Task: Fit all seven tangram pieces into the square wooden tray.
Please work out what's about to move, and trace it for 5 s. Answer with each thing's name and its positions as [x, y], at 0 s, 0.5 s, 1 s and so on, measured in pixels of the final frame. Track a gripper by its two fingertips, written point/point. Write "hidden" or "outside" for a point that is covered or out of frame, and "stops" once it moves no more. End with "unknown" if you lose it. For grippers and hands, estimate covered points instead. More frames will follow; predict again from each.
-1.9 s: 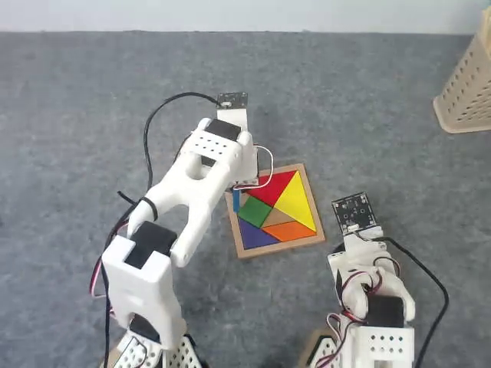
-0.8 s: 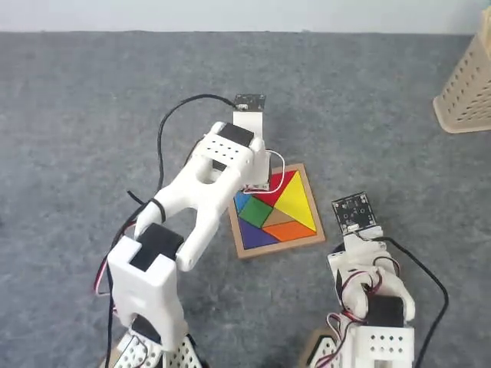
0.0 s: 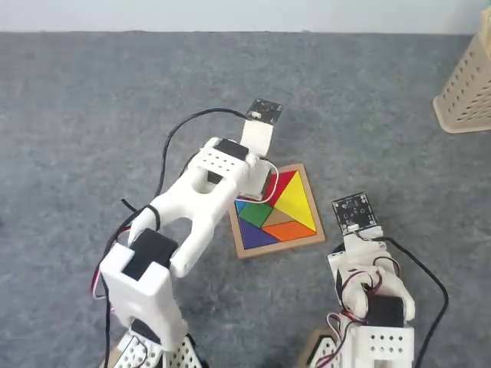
left gripper: [236, 186]/[241, 188] [222, 170]/[227, 171] [216, 173]/[221, 174] [209, 203]/[213, 205] [204, 226]/[208, 227] [200, 237]/[204, 238] stops

